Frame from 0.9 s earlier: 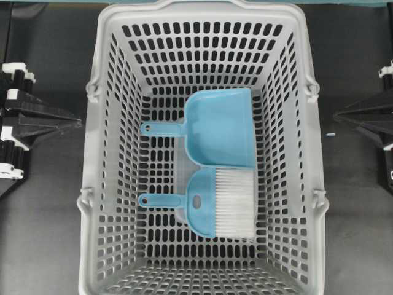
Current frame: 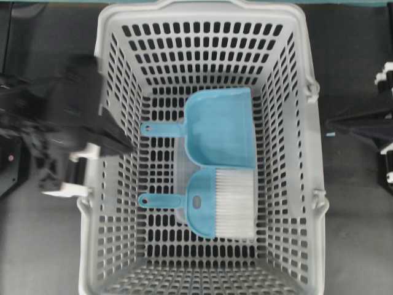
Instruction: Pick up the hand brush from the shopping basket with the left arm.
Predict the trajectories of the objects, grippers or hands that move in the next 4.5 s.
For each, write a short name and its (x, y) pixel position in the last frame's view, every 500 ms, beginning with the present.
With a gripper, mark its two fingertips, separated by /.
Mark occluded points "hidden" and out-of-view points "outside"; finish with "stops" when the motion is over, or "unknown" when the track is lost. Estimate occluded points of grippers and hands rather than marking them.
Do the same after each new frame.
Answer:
blue hand brush with white bristles: (208, 202) (208, 202) (208, 202) (208, 202) (208, 202) (208, 202) (210, 202) (217, 209) (214, 198) (212, 163)
robot's left gripper: (137, 150)/(136, 154) (157, 154)/(154, 179) (165, 174)/(163, 222) (170, 182)/(169, 226) (167, 184)/(166, 226) (168, 185)/(167, 225) (170, 200)/(169, 214) (178, 202)/(177, 217) (168, 191)/(167, 208) (159, 162)/(159, 181)
robot's right gripper: (338, 133)/(337, 124) (341, 152)/(336, 104) (341, 152)/(337, 104) (341, 152)/(337, 104) (341, 152)/(337, 104) (341, 152)/(337, 104) (340, 153)/(336, 106) stops

